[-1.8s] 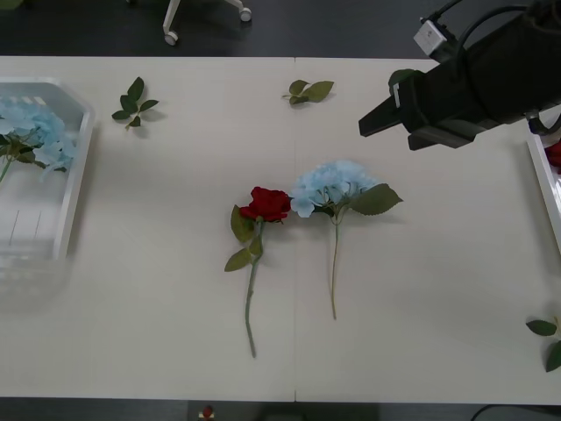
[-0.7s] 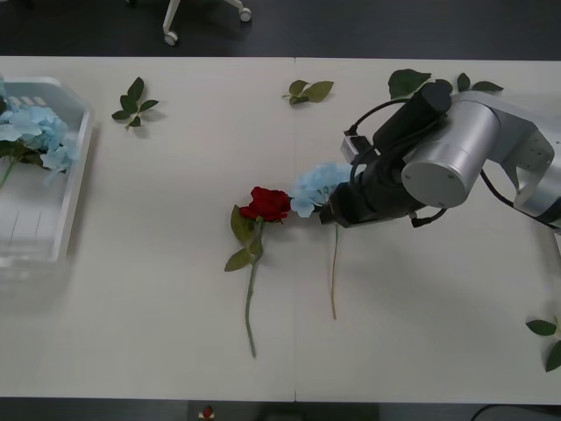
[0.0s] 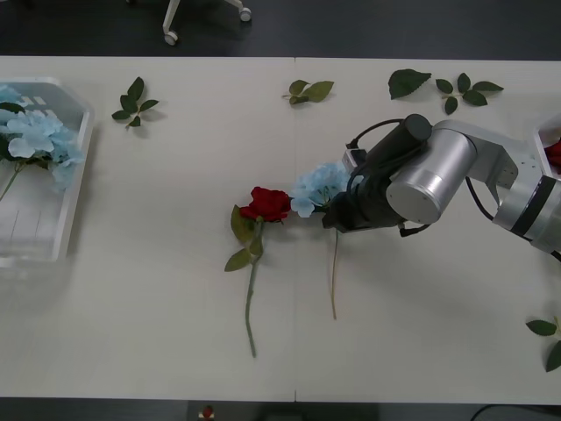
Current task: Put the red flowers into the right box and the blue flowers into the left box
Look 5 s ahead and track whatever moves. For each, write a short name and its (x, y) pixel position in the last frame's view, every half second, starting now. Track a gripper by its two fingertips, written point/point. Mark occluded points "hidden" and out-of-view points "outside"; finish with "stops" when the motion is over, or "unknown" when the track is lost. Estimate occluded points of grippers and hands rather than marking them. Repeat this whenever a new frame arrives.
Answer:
blue hydrangea flower: (338, 203) (338, 203) (338, 203) (336, 205) (333, 205) (352, 176) (364, 82) (346, 34) (322, 15) (302, 18) (295, 19)
robot's left gripper: outside outside outside (80, 222)/(26, 218) (146, 242)/(93, 239) (187, 223)/(136, 216) (187, 199)/(157, 188) (176, 166)/(168, 161) (208, 150)/(205, 139) (256, 139)/(249, 128) (290, 142)/(284, 135)
robot's right gripper: (326, 223)/(364, 218) (315, 225)/(352, 222) (315, 225)/(347, 222) (323, 228)/(339, 226) (331, 227)/(331, 227) (352, 210)/(352, 210) (362, 100)/(362, 100) (333, 57)/(334, 57) (315, 26)/(315, 26) (293, 15)/(293, 15) (292, 15)/(292, 16)

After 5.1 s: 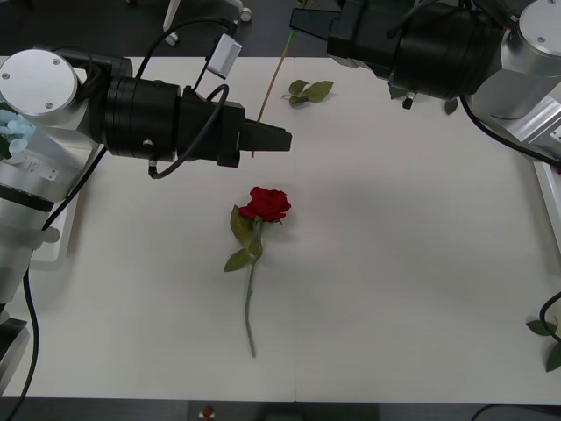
blue hydrangea flower: (295, 19) (295, 19) (291, 16) (164, 42) (36, 68) hidden hidden hidden hidden hidden hidden
robot's left gripper: (289, 140)/(285, 136) (287, 138)/(287, 138) (279, 135)/(279, 135) (141, 119)/(141, 119) outside outside outside outside outside outside (104, 219)/(87, 189)
robot's right gripper: (292, 15)/(292, 16) (292, 15)/(292, 16) (317, 22)/(336, 29) (341, 66)/(360, 61) (374, 132)/(380, 110) (390, 133)/(391, 117) (391, 134)/(392, 119) (400, 133)/(399, 119) stops

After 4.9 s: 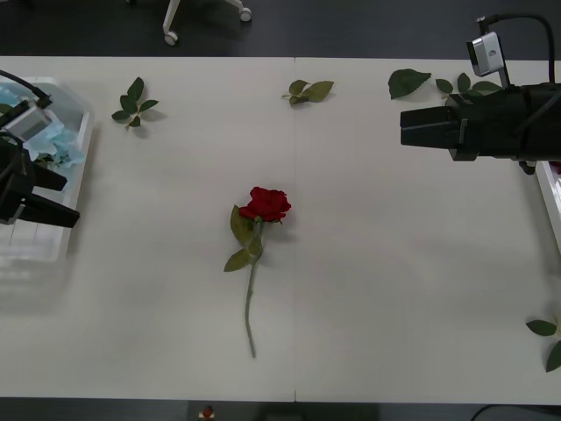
red rose: (257, 239) (257, 239) (257, 239) (257, 239) (257, 239) (258, 235) (260, 225) (263, 215) (263, 181) (266, 131) (271, 103)
robot's left gripper: (76, 218)/(66, 187) (188, 236)/(146, 219) (254, 250)/(205, 236) (272, 257)/(225, 248) (275, 266)/(230, 257) (278, 270)/(232, 260) (270, 267)/(251, 262) (261, 254)/(260, 253) (262, 217)/(262, 217) (256, 168)/(255, 168) (274, 127)/(274, 127)
robot's right gripper: (400, 132)/(399, 119) (401, 132)/(400, 119) (401, 133)/(400, 120) (401, 133)/(400, 120) (401, 133)/(400, 120) (401, 133)/(400, 120) (401, 133)/(400, 120) (402, 134)/(400, 121) (404, 137)/(401, 123) (403, 190)/(398, 176) (378, 206)/(375, 191)

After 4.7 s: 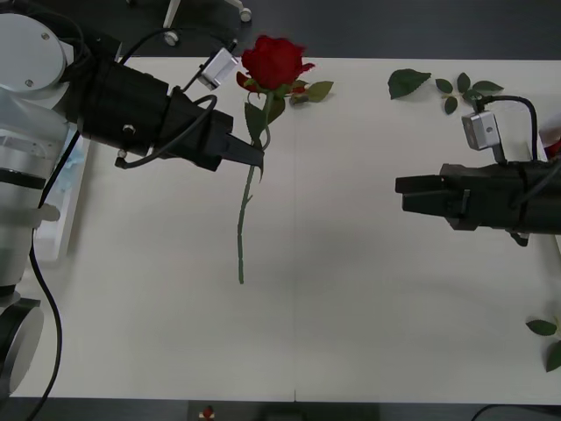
red rose: (267, 111) (274, 98) (281, 85) (287, 75) (287, 75) (286, 75) (287, 76) (288, 76) (328, 77) (413, 84) (536, 121)
robot's left gripper: (260, 158)/(259, 158) (277, 120)/(277, 120) (284, 129)/(284, 129) (284, 129)/(284, 129) (284, 129)/(284, 129) (284, 129)/(284, 129) (285, 129)/(284, 128) (287, 137)/(283, 122) (291, 131)/(286, 115) (214, 137)/(218, 98) (125, 145)/(135, 100)
robot's right gripper: (402, 198)/(395, 185) (356, 204)/(355, 189) (299, 193)/(301, 182) (263, 200)/(271, 190) (241, 183)/(250, 179) (241, 177)/(243, 176) (243, 176)/(243, 176) (243, 176)/(243, 176) (289, 181)/(290, 181) (411, 188)/(411, 188) (526, 203)/(527, 203)

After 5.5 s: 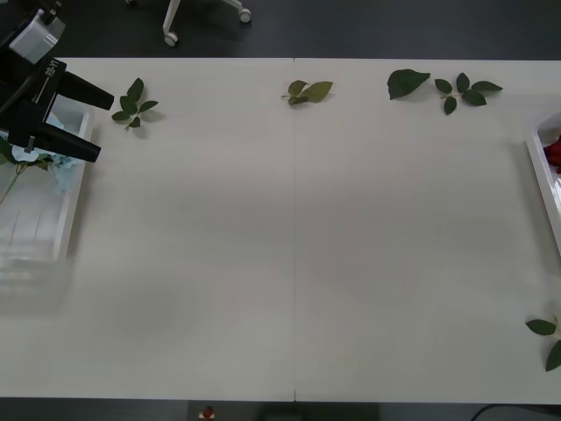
robot's right gripper: outside outside outside outside outside outside outside outside (488, 120)/(504, 99) (404, 134)/(416, 113) (387, 142)/(396, 122)

